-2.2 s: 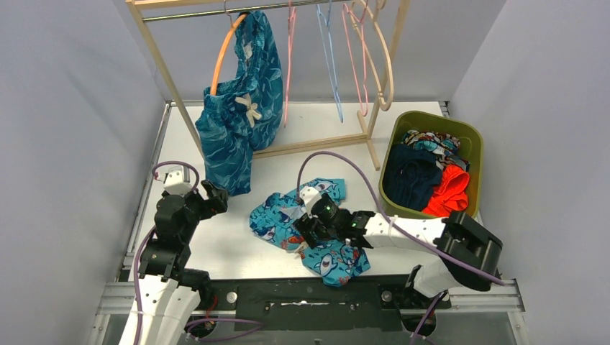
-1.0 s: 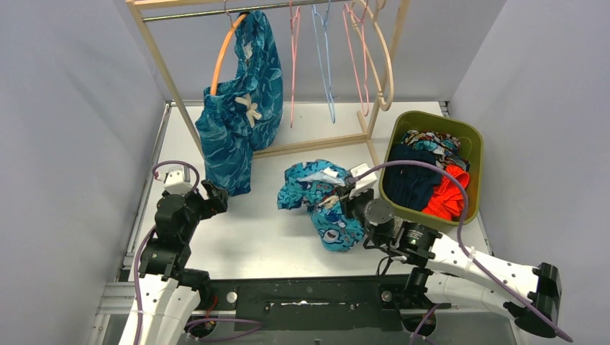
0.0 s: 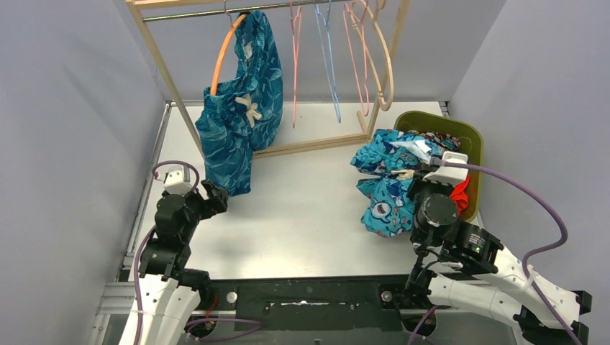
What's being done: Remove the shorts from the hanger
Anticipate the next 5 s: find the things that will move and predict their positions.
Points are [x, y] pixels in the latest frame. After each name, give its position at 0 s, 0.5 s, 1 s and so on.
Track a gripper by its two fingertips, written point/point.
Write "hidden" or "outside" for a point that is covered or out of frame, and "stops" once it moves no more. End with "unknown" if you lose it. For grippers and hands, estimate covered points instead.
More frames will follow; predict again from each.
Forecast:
light blue shark-print shorts: [395, 179] [412, 175] [434, 132] [427, 153] [425, 153] [424, 160] stops
robot's left gripper: [201, 194]/[224, 189] [201, 194]/[224, 189] [199, 194]/[222, 189] [199, 194]/[222, 189] [199, 194]/[221, 189] [199, 194]/[221, 189] [198, 194]/[221, 189] [198, 194]/[220, 189] [199, 197]/[222, 190] [186, 162]/[212, 155] [200, 129]/[224, 129]
robot's right gripper: [423, 163]/[426, 163] [447, 137]/[450, 138] [478, 88]/[481, 89] [436, 158]/[438, 159] [445, 121]/[447, 122] [425, 165]/[427, 166] [414, 165]/[426, 171] [425, 144]/[446, 153] [403, 175]/[420, 184] [409, 162]/[427, 170] [402, 170]/[419, 178]

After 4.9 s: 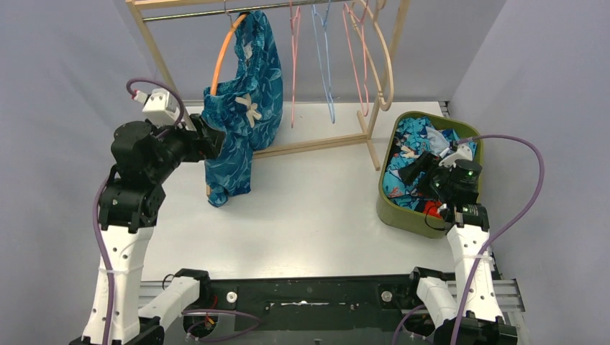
dark teal drawstring shorts: [240, 111] [243, 111] [250, 109] [250, 109] [251, 108] [253, 104] [248, 97] [250, 109] [255, 143] [277, 174] [309, 199]
orange hanger: [234, 55] [234, 55] [241, 53] [240, 53] [238, 53] [235, 51] [234, 43] [234, 61] [239, 113] [278, 177] [316, 210]
robot's left gripper: [198, 132]/[223, 132] [209, 109]/[222, 110] [203, 102]/[227, 105] [183, 104]/[214, 109] [219, 96]/[231, 99] [223, 98]/[225, 98] [224, 90]/[226, 90] [220, 106]/[222, 106] [226, 146]/[228, 147] [259, 206]/[261, 207] [289, 237]/[290, 238]
robot's right gripper: [402, 170]/[419, 178] [401, 173]/[418, 181] [400, 176]/[417, 184] [399, 177]/[415, 185] [398, 178]/[415, 187] [397, 179]/[413, 188] [397, 180]/[412, 189] [396, 180]/[411, 190] [396, 179]/[411, 189] [386, 170]/[397, 176] [346, 192]/[357, 181]

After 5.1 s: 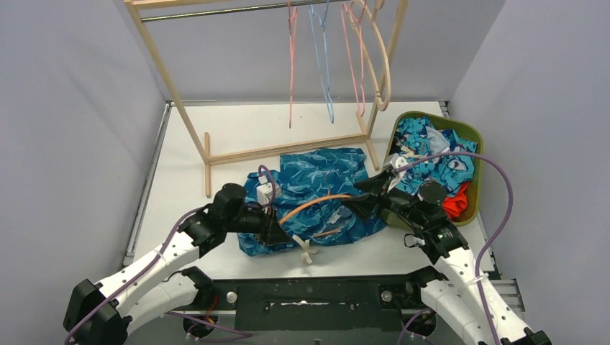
dark teal drawstring shorts: [313, 202] [311, 202] [311, 204] [312, 207] [310, 209] [308, 212] [305, 215] [300, 224] [298, 223] stops
orange hanger: [320, 213] [319, 214] [319, 216] [319, 217] [317, 220] [315, 226] [312, 228] [303, 221] [297, 210] [292, 203] [291, 200]
robot's left gripper: [289, 236]/[290, 237] [287, 239]/[288, 240] [289, 238]/[289, 239] [287, 239]/[288, 240] [282, 211]/[292, 223] [280, 200]/[292, 211] [297, 220]/[300, 223] [289, 216]/[289, 217] [278, 206]/[279, 207] [275, 203]/[276, 204] [274, 202]/[275, 203]
robot's right gripper: [344, 198]/[354, 185] [332, 213]/[340, 197] [338, 209]/[345, 191] [339, 202]/[341, 198] [341, 210]/[342, 207] [339, 216]/[340, 214] [333, 218]/[333, 216] [332, 204]/[343, 186] [328, 189]/[345, 184] [328, 187]/[331, 187] [340, 180]/[340, 180]

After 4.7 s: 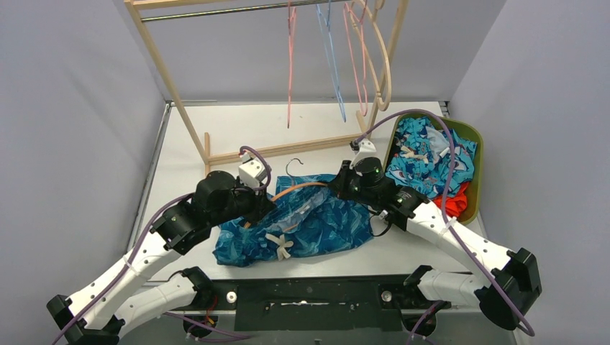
robot's left gripper: [273, 202]/[275, 203] [276, 201]/[277, 202] [267, 200]/[268, 201] [267, 203]/[268, 204] [270, 203]/[271, 204] [274, 203]/[275, 204] [280, 207]/[281, 208] [280, 205]/[281, 207] [285, 202]/[292, 209] [288, 200]/[296, 208] [287, 198]/[288, 199]
robot's right gripper: [332, 184]/[332, 184] [351, 179]/[351, 179] [348, 185]/[348, 185] [340, 183]/[341, 183] [328, 186]/[341, 186] [320, 196]/[331, 184] [315, 195]/[324, 181] [317, 193]/[318, 192] [318, 200]/[318, 199] [315, 200]/[316, 199] [317, 195]/[333, 177]

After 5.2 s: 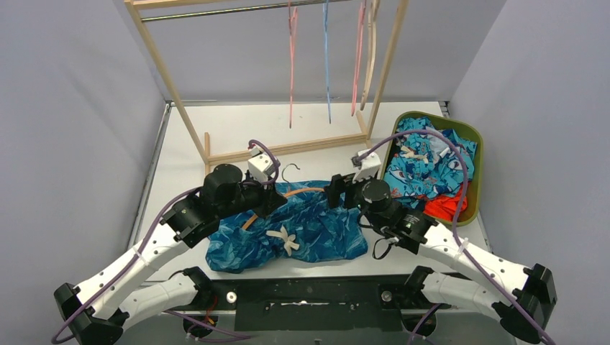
dark teal drawstring shorts: [288, 228] [288, 228] [287, 226] [284, 228] [283, 229] [282, 231] [281, 234] [280, 237] [281, 240] stops
orange hanger: [288, 205] [287, 206] [284, 200] [281, 197] [281, 194] [283, 186] [290, 182] [301, 192] [315, 186] [329, 180] [334, 178]
robot's left gripper: [284, 197]/[285, 197] [282, 198]/[283, 199] [277, 196]/[277, 197] [271, 195]/[272, 196] [269, 195]/[270, 196] [262, 189]/[263, 190] [271, 191]/[272, 192] [280, 197]/[281, 198] [284, 198]/[285, 199] [267, 196]/[281, 205] [280, 214]/[291, 224]
robot's right gripper: [328, 185]/[349, 179] [330, 189]/[337, 190] [338, 183]/[338, 183] [339, 188]/[339, 188] [340, 191]/[340, 191] [342, 195]/[342, 195] [328, 196]/[338, 198] [310, 180]/[322, 184] [294, 174]/[294, 174] [329, 158]/[329, 159] [330, 159]/[331, 159]

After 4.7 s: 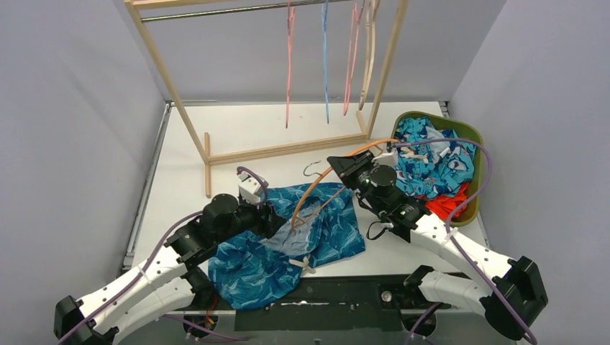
orange hanger: [335, 177] [334, 178] [329, 177] [308, 174] [279, 158] [252, 123] [246, 90] [250, 70] [251, 65] [250, 59] [254, 54]
robot's left gripper: [271, 208]/[285, 217] [283, 216]/[292, 225] [290, 220]/[291, 221] [277, 217]/[279, 218] [256, 204]/[258, 205] [242, 162]/[243, 163] [229, 130]/[231, 131] [231, 112]/[233, 112] [232, 114]/[233, 114] [232, 107]/[234, 107] [235, 105]/[237, 105]
robot's right gripper: [331, 158]/[332, 158] [329, 159]/[329, 160] [326, 155]/[326, 156] [322, 155]/[326, 164] [324, 159]/[330, 169] [331, 160]/[339, 170] [340, 160]/[347, 170] stops

